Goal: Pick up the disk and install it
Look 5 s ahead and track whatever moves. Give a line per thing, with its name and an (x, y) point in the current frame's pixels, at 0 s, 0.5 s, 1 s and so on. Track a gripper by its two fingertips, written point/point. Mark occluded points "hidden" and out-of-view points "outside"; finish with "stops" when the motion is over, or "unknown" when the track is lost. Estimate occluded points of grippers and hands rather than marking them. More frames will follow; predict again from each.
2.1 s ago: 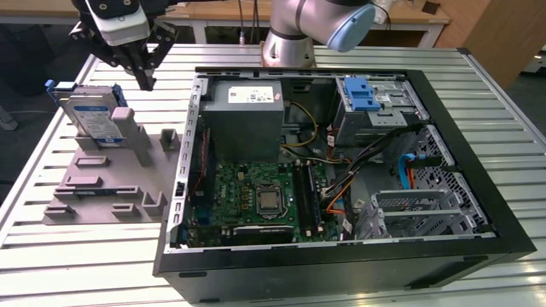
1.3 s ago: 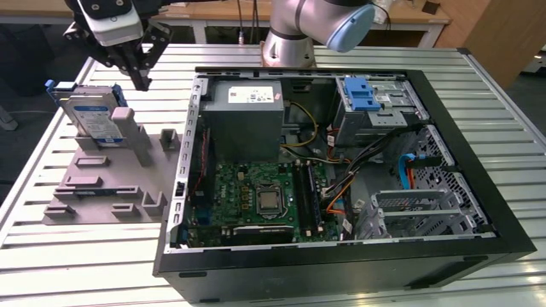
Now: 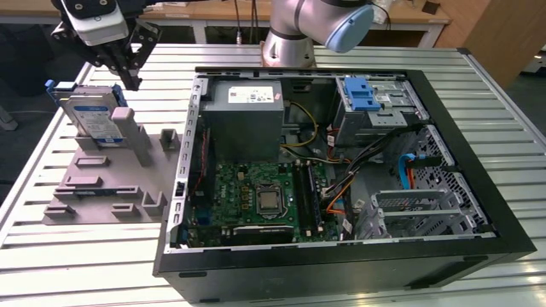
gripper: (134, 87)/(133, 87) (128, 84)/(128, 84) (120, 80)/(120, 80) (110, 78)/(109, 78) (98, 79)/(98, 79) (95, 79)/(95, 79) (95, 79)/(95, 79) (91, 76)/(91, 76) (82, 73)/(82, 73) (72, 72)/(71, 72) (62, 71)/(61, 71)

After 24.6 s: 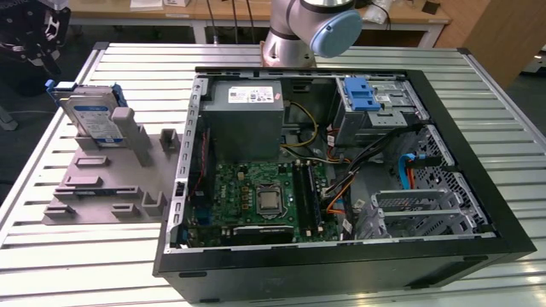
gripper: (55, 72)/(54, 72) (55, 73)/(54, 74) (55, 75)/(54, 75) (55, 75)/(54, 75) (55, 75)/(54, 76) (55, 76)/(55, 76) (55, 76)/(55, 76) (56, 76)/(56, 76) (58, 74)/(57, 75) (62, 71)/(54, 81) (67, 71)/(53, 87)

